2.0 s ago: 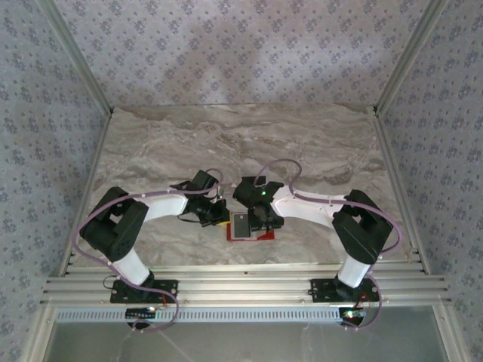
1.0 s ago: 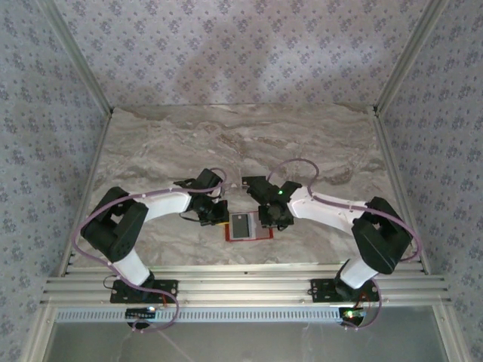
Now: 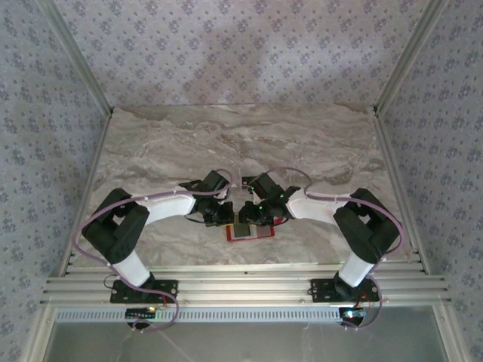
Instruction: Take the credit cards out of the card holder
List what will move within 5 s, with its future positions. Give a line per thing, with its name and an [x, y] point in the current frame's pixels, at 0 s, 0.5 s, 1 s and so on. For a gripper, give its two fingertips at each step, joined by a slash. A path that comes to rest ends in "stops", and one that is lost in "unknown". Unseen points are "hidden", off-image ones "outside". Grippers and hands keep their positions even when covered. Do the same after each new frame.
black credit card: [241, 225] [242, 225] [243, 224] [244, 224] [245, 223] [244, 223] [243, 222] [246, 222] [245, 222] [243, 222] [256, 216]
robot's right gripper: [241, 221]/[246, 222] [244, 221]/[249, 222] [248, 221]/[253, 222] [254, 220]/[259, 222] [252, 221]/[257, 223] [248, 222]/[253, 223] [248, 222]/[250, 223] [253, 221]/[253, 221] [250, 220]/[251, 220] [248, 221]/[249, 222] [261, 217]/[261, 217]

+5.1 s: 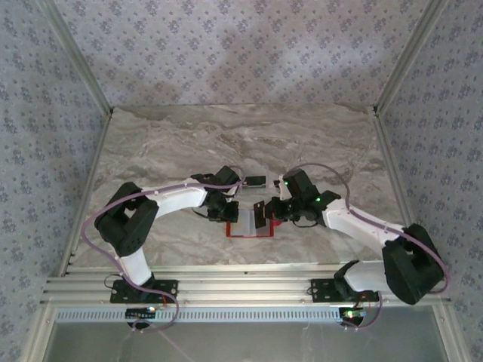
black credit card: [260, 214] [266, 196] [264, 186] [254, 181] stops
robot's left gripper: [231, 221]/[234, 221] [223, 217]/[227, 217] [215, 221]/[220, 221] [215, 222]/[219, 222] [216, 221]/[219, 221] [213, 225]/[216, 224] [212, 224]/[216, 224] [213, 224]/[216, 224] [225, 221]/[226, 220] [230, 220]/[231, 219] [229, 222]/[230, 222]
robot's right gripper: [265, 214]/[265, 214] [272, 197]/[272, 197] [269, 186]/[269, 186] [261, 177]/[261, 177] [259, 177]/[259, 177] [259, 184]/[259, 184] [257, 185]/[257, 180] [256, 168]/[257, 162] [255, 176]/[257, 175] [244, 210]/[247, 211] [236, 221]/[238, 221]

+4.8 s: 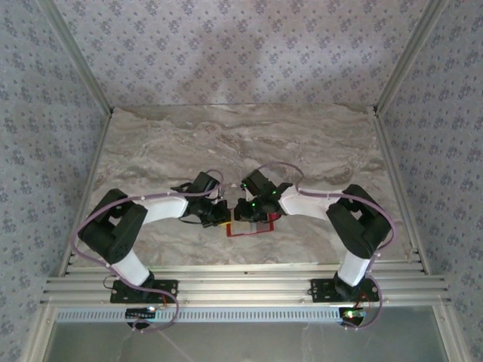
robot's right gripper: [236, 218]/[239, 218] [238, 221]/[242, 221] [244, 221]/[256, 221] [257, 222]/[270, 221] [265, 225]/[271, 224] [264, 225]/[272, 224] [242, 214]/[249, 214] [237, 214]/[243, 215] [241, 217]/[247, 218] stops

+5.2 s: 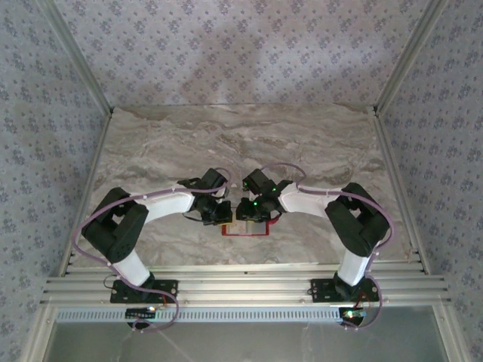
pale pink credit card: [239, 222] [241, 222] [241, 222] [241, 222] [241, 222] [241, 221] [241, 221] [241, 220] [249, 220] [255, 216] [258, 209]
robot's right gripper: [239, 218]/[245, 219] [243, 219]/[249, 220] [247, 218]/[253, 219] [244, 218]/[249, 219] [245, 218]/[250, 220] [246, 220]/[252, 221] [245, 219]/[249, 221] [247, 217]/[248, 218] [256, 215]/[257, 215] [252, 217]/[253, 218] [257, 211]/[258, 211]

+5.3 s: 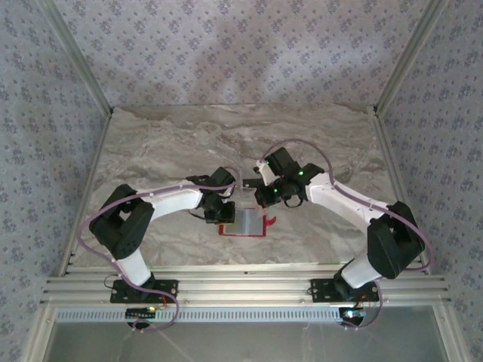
pale pink credit card: [260, 205] [262, 180] [258, 163] [256, 171] [256, 175] [256, 176] hidden hidden hidden hidden hidden
robot's left gripper: [229, 222]/[231, 222] [221, 218]/[226, 218] [216, 223]/[219, 222] [216, 224]/[219, 224] [216, 224]/[219, 224] [216, 224]/[219, 224] [216, 217]/[218, 217] [215, 217]/[217, 216] [213, 216]/[215, 215] [207, 212]/[210, 211] [201, 216]/[203, 215]
robot's right gripper: [258, 200]/[259, 200] [269, 184]/[269, 184] [260, 163]/[260, 163] [256, 172]/[256, 172] [254, 178]/[254, 173] [256, 165]/[256, 157] [247, 173]/[250, 166] [239, 197]/[244, 191] [236, 200]/[241, 197] [236, 205]/[241, 204] [228, 217]/[233, 217]

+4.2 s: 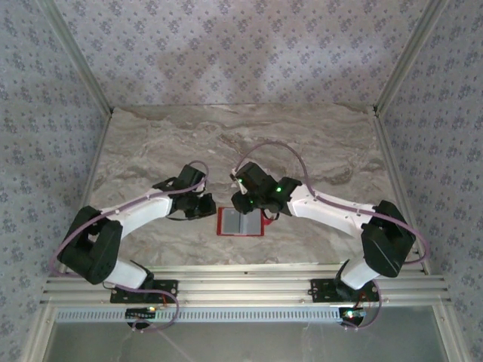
red card holder: [241, 222] [241, 222] [241, 222] [241, 222] [242, 222] [246, 222] [251, 222] [257, 224] [263, 223] stops
dark grey credit card: [232, 222] [232, 222] [232, 222] [232, 222] [233, 222] [237, 222] [242, 222] [248, 224] [255, 225] stops
robot's left gripper: [212, 212]/[214, 211] [205, 211]/[207, 210] [202, 215]/[203, 214] [204, 214]/[206, 214] [206, 216]/[208, 215] [213, 215]/[215, 214] [216, 212]/[218, 211] [221, 210]/[223, 210] [230, 212]/[231, 212] [245, 217]/[246, 217] [245, 220]/[246, 220]
robot's right gripper: [237, 201]/[242, 199] [235, 212]/[240, 212] [223, 218]/[229, 218] [223, 220]/[229, 221] [229, 220]/[237, 220] [235, 220]/[246, 220] [242, 220]/[255, 219] [254, 223]/[266, 222] [263, 222]/[274, 222] [269, 218]/[280, 218] [263, 217]/[274, 217]

